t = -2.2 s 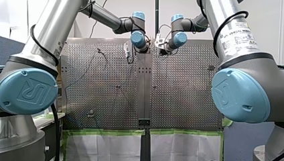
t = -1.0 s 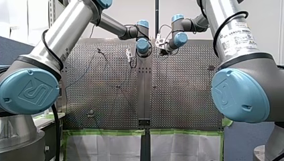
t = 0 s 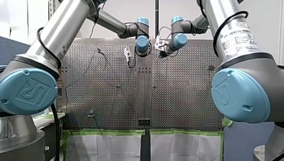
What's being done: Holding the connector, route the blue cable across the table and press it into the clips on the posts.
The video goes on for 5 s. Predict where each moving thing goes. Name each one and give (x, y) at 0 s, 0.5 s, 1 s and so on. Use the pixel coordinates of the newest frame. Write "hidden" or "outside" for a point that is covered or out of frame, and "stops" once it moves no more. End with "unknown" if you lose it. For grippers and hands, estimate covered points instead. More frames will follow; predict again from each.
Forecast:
blue cable with connector: (106, 73) (106, 74) (107, 75) (110, 77) (113, 79) (116, 80) (120, 80) (124, 80) (125, 80) stops
robot's left gripper: (143, 53) (144, 53) (144, 62) (144, 75) (145, 87) (144, 99) (146, 91) (145, 88) (147, 88) (144, 86) (144, 88)
robot's right gripper: (161, 54) (162, 61) (164, 69) (166, 79) (166, 81) (167, 84) (170, 86) (177, 85) (180, 85) (184, 82) (184, 82)

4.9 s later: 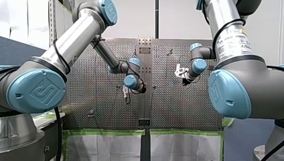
robot's left gripper: (145, 89) (148, 87) (153, 87) (161, 83) (166, 89) (167, 90) (167, 88) (166, 87) (167, 87) (167, 85) (167, 72)
robot's right gripper: (184, 82) (183, 85) (183, 85) (184, 84) (185, 84) (185, 84) (185, 84) (185, 84) (185, 84) (185, 81) (186, 68)

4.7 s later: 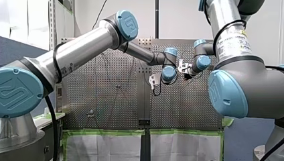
robot's left gripper: (167, 80) (168, 69) (170, 62) (168, 57) (164, 55) (161, 55) (160, 56) (162, 57) (162, 59) (166, 51) (160, 42)
robot's right gripper: (185, 77) (186, 63) (186, 55) (185, 48) (184, 47) (183, 50) stops

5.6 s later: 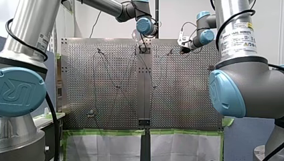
robot's left gripper: (154, 30) (150, 20) (149, 25) (150, 39) (147, 59) (142, 79) (135, 90) (125, 101) (119, 107) stops

